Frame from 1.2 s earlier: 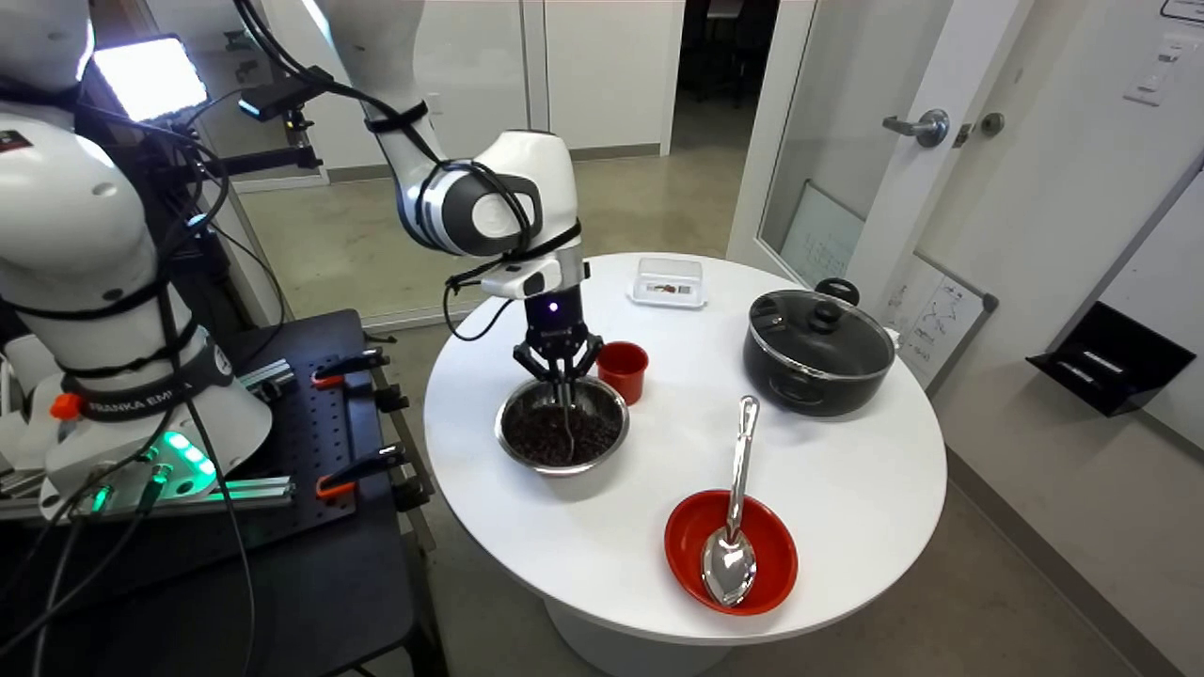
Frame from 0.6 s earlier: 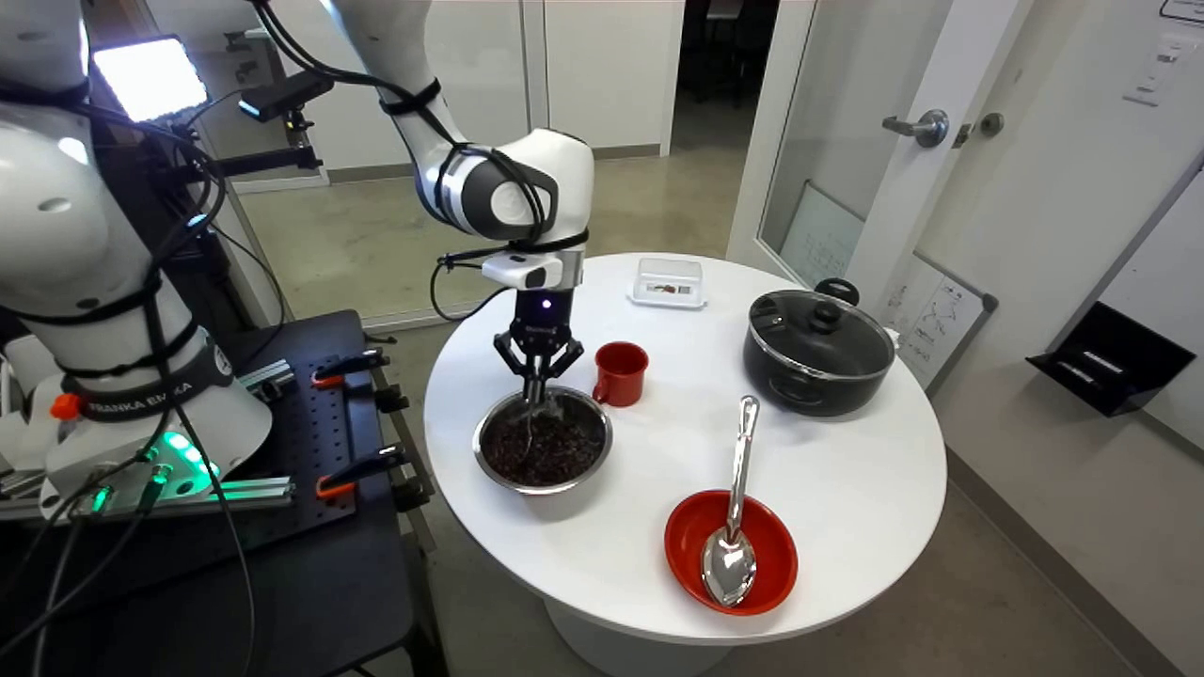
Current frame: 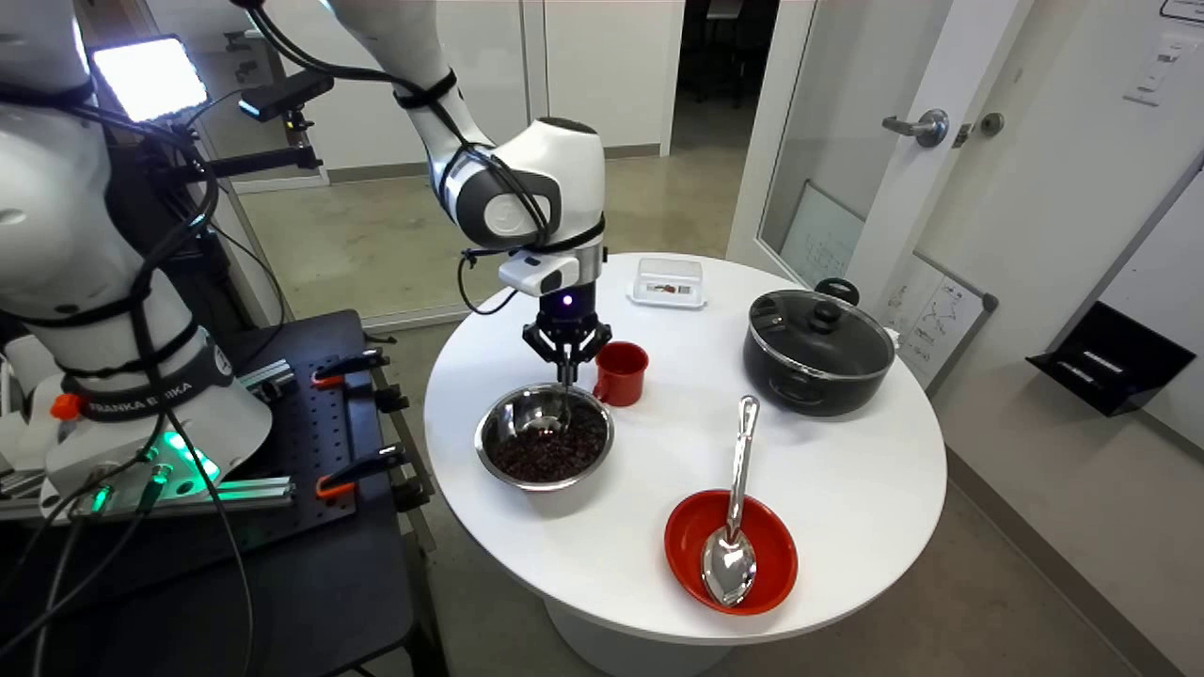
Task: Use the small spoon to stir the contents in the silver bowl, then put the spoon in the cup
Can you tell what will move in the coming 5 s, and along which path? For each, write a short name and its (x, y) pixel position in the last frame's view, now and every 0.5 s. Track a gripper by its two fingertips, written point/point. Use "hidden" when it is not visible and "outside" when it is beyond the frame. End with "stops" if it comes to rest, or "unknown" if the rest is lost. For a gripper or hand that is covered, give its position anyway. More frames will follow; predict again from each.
small metal spoon: (564, 412) (587, 432) (557, 446) (537, 423) (576, 416) (585, 434) (553, 434) (569, 421) (585, 381) (608, 329) (621, 301)
gripper: (567, 382)/(569, 382) (586, 400)/(589, 400) (561, 414)/(564, 414) (542, 395)/(544, 396) (576, 387)/(578, 387) (584, 404)/(587, 404) (556, 405)/(559, 405) (576, 395)/(578, 395) (586, 348)/(589, 348) (607, 288)/(611, 289) (624, 266)/(627, 266)

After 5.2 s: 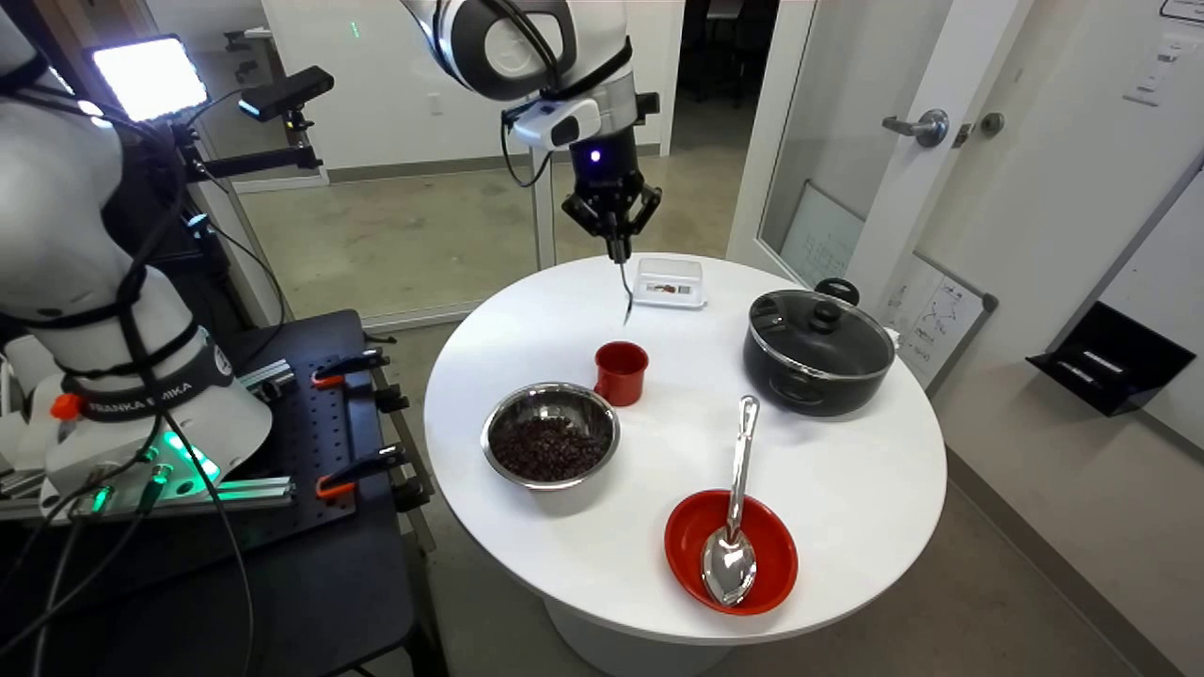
small metal spoon: (626, 290) (637, 304) (642, 327) (640, 343) (634, 358) (634, 364) (636, 363) (635, 364) (632, 370) stops
gripper: (623, 261)/(626, 260) (633, 273)/(635, 273) (643, 303)/(646, 303) (639, 313)/(641, 313) (633, 341)/(636, 341) (637, 343)/(639, 343) (639, 342)/(641, 342) (639, 342)/(641, 342) (621, 346)/(642, 347) (617, 320)/(667, 318) (615, 267)/(675, 265)

